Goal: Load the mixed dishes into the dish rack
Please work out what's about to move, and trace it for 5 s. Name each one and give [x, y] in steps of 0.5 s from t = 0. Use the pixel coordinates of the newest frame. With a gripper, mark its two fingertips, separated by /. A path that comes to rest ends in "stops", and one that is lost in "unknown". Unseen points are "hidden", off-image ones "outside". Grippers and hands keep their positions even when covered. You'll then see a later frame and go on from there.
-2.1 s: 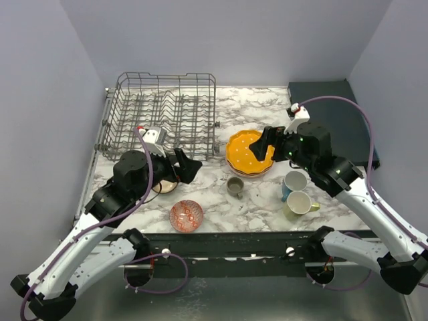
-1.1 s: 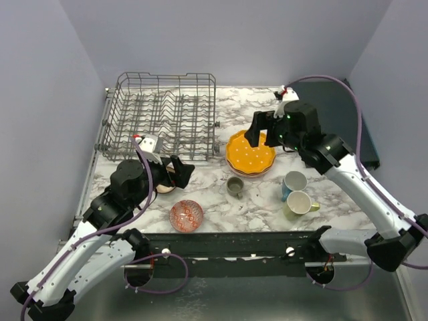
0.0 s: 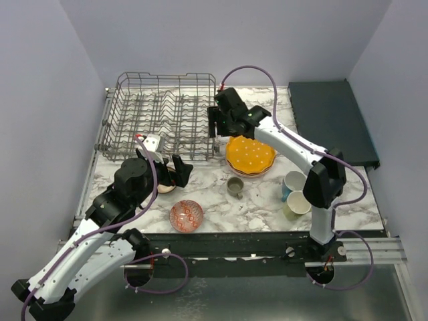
robot's right gripper: [210, 134]/[226, 132] [209, 137]/[220, 136] [212, 136]/[214, 136] [215, 134]/[215, 134] [217, 134]/[218, 134] [219, 138]/[220, 137] [219, 138]/[223, 136] [219, 135]/[233, 129] [228, 129]/[245, 123] [229, 136]/[246, 130] [226, 137]/[242, 129]

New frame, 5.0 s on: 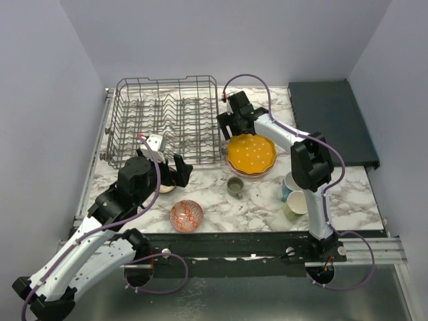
orange polka-dot plate: [251, 153] [253, 154] [255, 159] [258, 167] [259, 173] [260, 180] stops
pale pink plate: [251, 157] [251, 158] [254, 162] [257, 171] [258, 177] [259, 184] stops
small grey cup: [235, 187] [235, 187] [235, 187] [233, 190] [231, 192] [229, 195] stops
blue floral mug: [293, 185] [293, 185] [293, 185] [294, 185] [296, 185] [298, 185] [299, 185] [299, 185] [299, 185] [300, 183] [303, 179]
robot's right gripper: [226, 136]/[242, 129] [228, 143]/[242, 134] [230, 148]/[245, 139] [236, 155]/[252, 149] [241, 163]/[259, 159] [243, 156]/[263, 154] [259, 152]/[280, 153] [278, 171]/[300, 178] [283, 179]/[300, 185] [289, 181]/[298, 184] [295, 181]/[295, 181]

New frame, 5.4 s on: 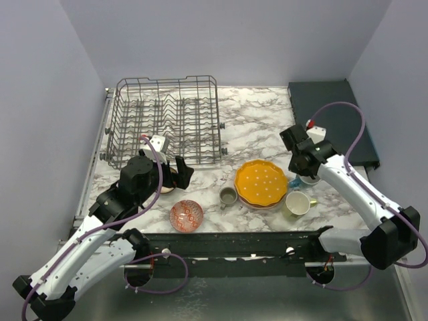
blue floral mug: [306, 177] [302, 160] [274, 151] [251, 149] [241, 148] [238, 147] [229, 150] [213, 158] stops
robot's left gripper: [169, 163]/[192, 169] [173, 164]/[195, 171] [186, 168]/[206, 176] [196, 161]/[213, 164] [205, 160]/[212, 154] [214, 158]/[212, 150] [214, 158]/[211, 150] [213, 160]/[209, 153] [212, 162]/[208, 155] [211, 162]/[210, 157] [212, 164]/[212, 159]
robot's right gripper: [300, 169]/[300, 169] [300, 153]/[300, 153] [271, 144]/[271, 144] [256, 147]/[256, 147] [254, 148]/[254, 148] [255, 148]/[255, 148] [240, 157]/[240, 157] [229, 158]/[229, 158] [229, 156]/[229, 156] [229, 157]/[229, 157] [231, 162]/[230, 152]

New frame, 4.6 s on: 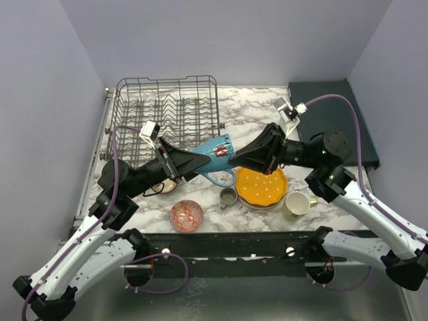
blue floral mug: [214, 156] [215, 158] [208, 148] [185, 124] [150, 102] [130, 96] [131, 98] [134, 105] [137, 112] stops
robot's left gripper: [212, 162]/[210, 157] [212, 164]/[212, 160] [200, 153]/[208, 150] [174, 130]/[194, 128] [136, 106]/[157, 100] [110, 96]/[128, 86] [118, 98]/[133, 90] [123, 107]/[138, 100] [126, 112]/[140, 105] stops
robot's right gripper: [229, 157]/[229, 157] [233, 162]/[232, 151] [247, 158]/[252, 147] [246, 161]/[253, 152] [237, 162]/[245, 155] [236, 170]/[246, 164] [240, 188]/[249, 184] [240, 195]/[248, 191] [240, 199]/[247, 197] stops

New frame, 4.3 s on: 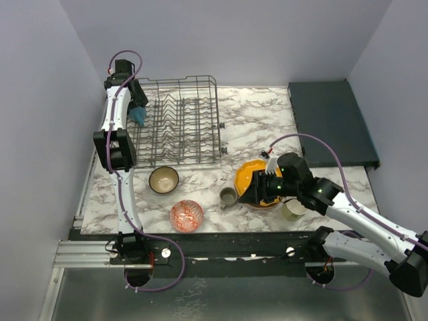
robot's left gripper: [127, 113]/[140, 106] [126, 113]/[139, 105] [125, 113]/[140, 105] [123, 109]/[140, 100] [123, 108]/[140, 99] [130, 98]/[150, 90] [161, 104]/[183, 99] [178, 131]/[198, 128] [185, 147]/[205, 144] [186, 149]/[206, 146] [192, 152]/[210, 149]
robot's right gripper: [239, 200]/[247, 198] [238, 200]/[246, 198] [236, 200]/[246, 198] [236, 200]/[246, 199] [236, 200]/[246, 197] [244, 188]/[258, 186] [268, 190]/[286, 190] [281, 203]/[296, 205] [284, 208]/[292, 209] [288, 208]/[288, 208] [287, 199]/[287, 199]

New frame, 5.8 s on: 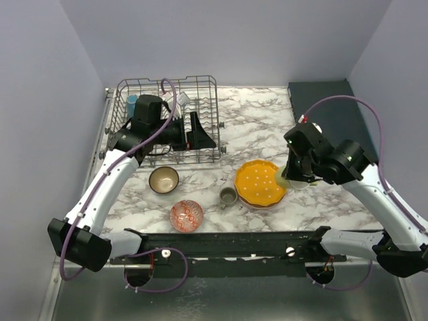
yellow-green mug: [292, 177] [261, 156] [240, 150] [228, 150] [217, 152] [210, 152] [207, 151] [207, 151] [207, 151] [207, 149] [206, 147]
robot's left gripper: [200, 146]/[215, 144] [203, 145]/[215, 147] [204, 140]/[213, 150] [201, 139]/[206, 165] [197, 134]/[204, 167] [198, 132]/[204, 166] [202, 134]/[206, 167] [204, 136]/[207, 165] [204, 137]/[207, 166] [203, 137]/[207, 166] [197, 131]/[206, 156]
robot's right gripper: [286, 175]/[286, 175] [263, 155]/[263, 155] [247, 151]/[247, 151] [238, 149]/[238, 149] [230, 152]/[230, 152] [222, 152]/[222, 152] [220, 152]/[220, 152] [220, 152]/[220, 152] [220, 152]/[220, 152] [226, 153]/[225, 152] [245, 159]/[244, 157]

